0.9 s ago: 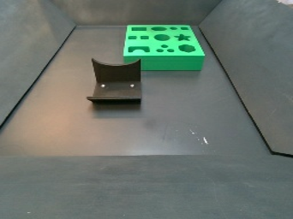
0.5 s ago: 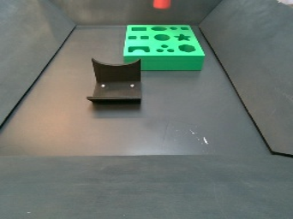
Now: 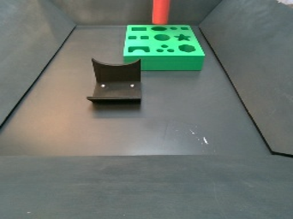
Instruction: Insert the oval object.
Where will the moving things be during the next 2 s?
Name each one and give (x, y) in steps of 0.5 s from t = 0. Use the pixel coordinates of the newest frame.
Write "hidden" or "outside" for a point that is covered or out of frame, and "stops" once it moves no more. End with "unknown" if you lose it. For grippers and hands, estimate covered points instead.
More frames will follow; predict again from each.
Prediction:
red oval peg: (161, 12) (160, 15) (162, 15) (163, 16) (165, 16)

